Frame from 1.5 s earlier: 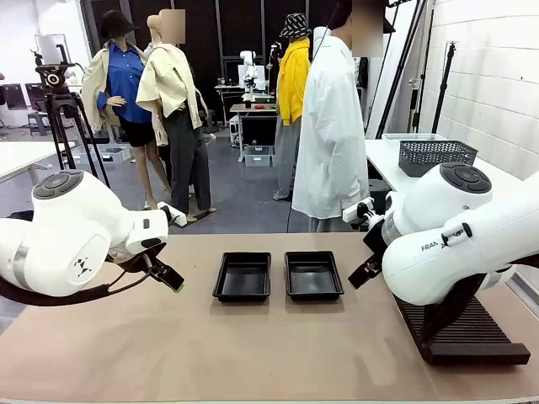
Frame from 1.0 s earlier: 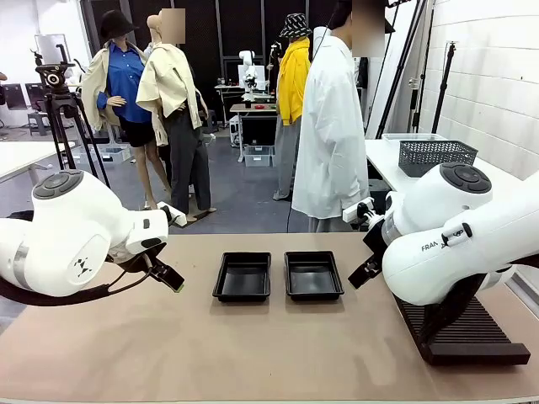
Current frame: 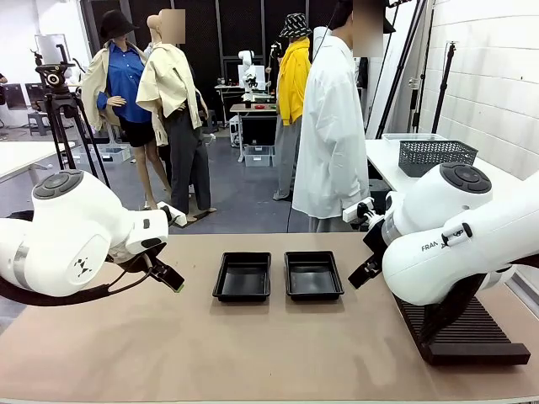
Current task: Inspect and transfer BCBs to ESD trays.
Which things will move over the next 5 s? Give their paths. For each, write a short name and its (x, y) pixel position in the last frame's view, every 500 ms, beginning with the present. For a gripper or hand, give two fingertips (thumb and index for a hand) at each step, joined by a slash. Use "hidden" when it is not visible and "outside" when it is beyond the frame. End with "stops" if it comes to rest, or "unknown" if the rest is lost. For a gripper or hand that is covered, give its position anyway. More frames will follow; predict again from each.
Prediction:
green circuit board: hidden hidden hidden hidden hidden hidden (438, 131) (431, 111) (432, 106) (431, 109) (431, 114)
hand on the left: (360, 226)/(355, 231) (373, 199)/(372, 204) (386, 173)/(389, 178) (422, 140)/(426, 145) (432, 160)/(438, 164) (433, 158)/(440, 163) (437, 135)/(438, 142) (430, 112)/(433, 118) stops
robot's left gripper: (179, 289)/(152, 272) (182, 288)/(156, 275) (147, 261)/(126, 257) (123, 239)/(109, 255) (73, 227)/(67, 256) (50, 209)/(47, 241) stops
robot's right gripper: (380, 266)/(353, 284) (382, 251)/(355, 267) (391, 248)/(367, 250) (412, 235)/(398, 219) (457, 229)/(451, 204) (475, 236)/(476, 208) stops

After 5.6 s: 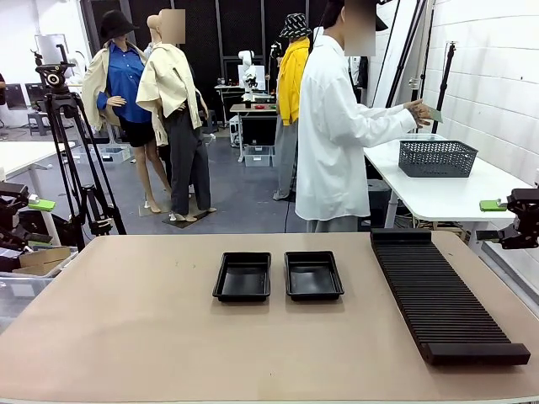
green circuit board: (431, 114) (433, 110) (432, 110) (424, 117) (379, 159) (392, 211) (417, 257) (429, 268) stops
hand on the left: (425, 109)/(430, 114) (429, 112)/(434, 116) (427, 112)/(432, 117) (420, 118)/(424, 125) (374, 153)/(373, 162) (386, 201)/(388, 211) (411, 244)/(416, 254) (424, 255)/(432, 266) (419, 244)/(432, 258) (390, 191)/(389, 200) (314, 226)/(308, 231)
hand on the right: (422, 100)/(427, 108) (424, 110)/(429, 114) (423, 110)/(428, 114) (416, 116)/(420, 120) (380, 165)/(378, 172) outside outside outside outside outside outside
robot's right gripper: (475, 236)/(479, 208) (475, 236)/(479, 208) (475, 236)/(479, 208) (475, 236)/(479, 208) (475, 236)/(479, 208) (475, 236)/(479, 208) (475, 236)/(479, 208) (475, 236)/(479, 208) (476, 236)/(479, 208) (466, 238)/(468, 211) (444, 256)/(442, 234)

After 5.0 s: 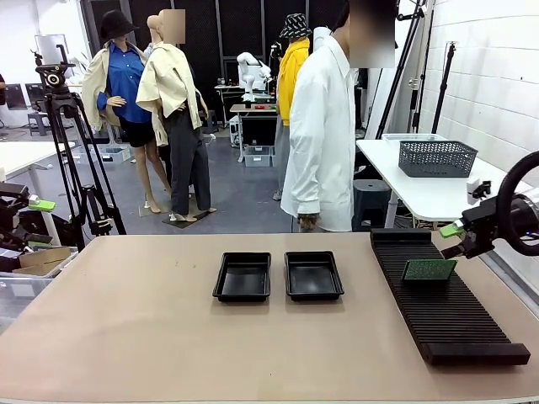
hand on the left: (314, 226)/(308, 231) (330, 219)/(326, 225) (343, 218)/(339, 225) (388, 183)/(386, 192) (412, 169)/(413, 177) (431, 161)/(435, 167) (440, 146)/(444, 152) (444, 126)/(445, 134) (446, 108)/(446, 116) (444, 104)/(447, 109) (444, 105)/(448, 111)
robot's right gripper: (444, 256)/(442, 234) (439, 259)/(437, 241) (440, 259)/(438, 241) (440, 258)/(438, 241) (421, 244)/(425, 236) (425, 243)/(441, 246) (421, 233)/(440, 246) (425, 245)/(443, 265) (430, 244)/(446, 267) (429, 253)/(444, 276) (428, 258)/(441, 281)

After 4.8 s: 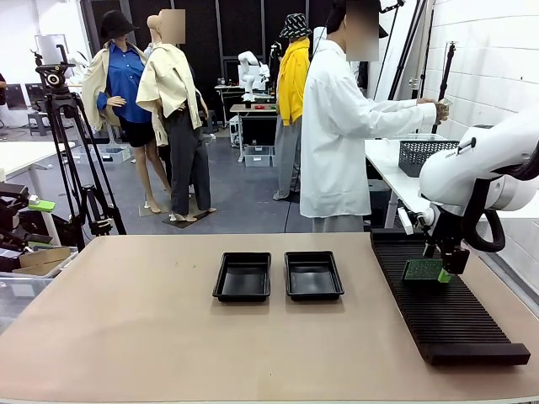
green circuit board: (430, 269) (430, 269) (430, 269) (428, 268) (428, 268) (422, 254) (419, 239) (415, 231) (405, 233) (394, 235) (372, 243)
hand on the left: (445, 106)/(448, 112) (444, 104)/(448, 110) (448, 103)/(452, 107) (455, 90)/(461, 92) (453, 87)/(458, 89) (448, 93)/(455, 94) outside outside outside outside outside
hand on the right: (435, 100)/(441, 104) (435, 100)/(440, 103) (432, 100)/(439, 103) outside outside (434, 93)/(440, 95) (431, 90)/(437, 93) (429, 88)/(433, 91) outside outside outside
robot's right gripper: (429, 258)/(442, 281) (427, 257)/(439, 281) (425, 258)/(434, 278) (426, 262)/(428, 268) (427, 267)/(427, 268) (423, 258)/(423, 259) (417, 235)/(417, 236) (419, 223)/(419, 223) (420, 218)/(419, 219) (399, 231)/(398, 231) (377, 239)/(376, 238)

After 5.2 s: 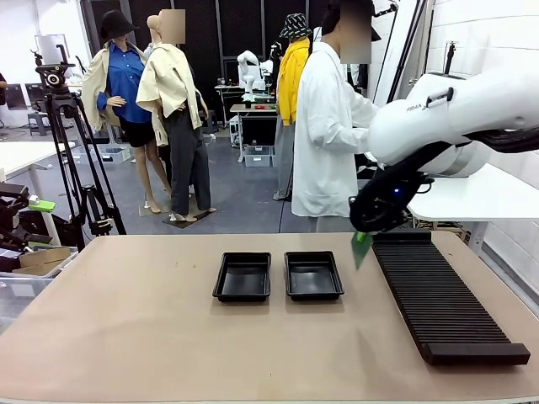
green circuit board: (361, 247) (319, 246) (290, 255) (263, 265) (248, 275) (243, 270) (242, 269) (238, 275) (238, 275) (240, 278) (244, 280)
robot's right gripper: (364, 240)/(362, 240) (322, 239)/(321, 238) (293, 249)/(292, 249) (267, 258)/(266, 258) (252, 269)/(251, 268) (247, 261)/(246, 260) (247, 263)/(246, 263) (243, 268)/(242, 268) (243, 268)/(243, 267) (248, 274)/(239, 269) (255, 266)/(231, 254)

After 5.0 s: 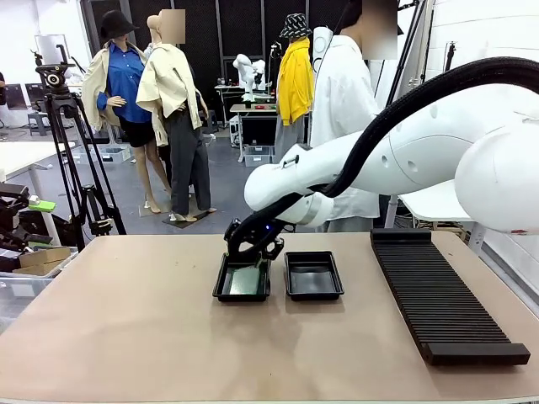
hand on the left: outside outside outside outside outside outside (439, 112)/(443, 117) (438, 111)/(443, 115) (433, 104)/(439, 107) (430, 107)/(436, 111) (428, 110)/(433, 115)
robot's left gripper: (53, 210)/(51, 241) (53, 210)/(51, 241) (53, 210)/(51, 241) (53, 210)/(51, 241) (53, 210)/(51, 241) (53, 210)/(51, 241) (53, 210)/(51, 241) (58, 211)/(55, 241) (115, 211)/(103, 238) (159, 220)/(141, 243) (180, 229)/(158, 249)
robot's right gripper: (255, 266)/(231, 254) (253, 256)/(224, 244) (253, 255)/(223, 243) (253, 255)/(223, 243) (254, 255)/(224, 243) (278, 215)/(250, 200) (314, 184)/(288, 165) (352, 178)/(328, 155) (385, 182)/(366, 154) (410, 193)/(398, 161) (436, 207)/(428, 171)

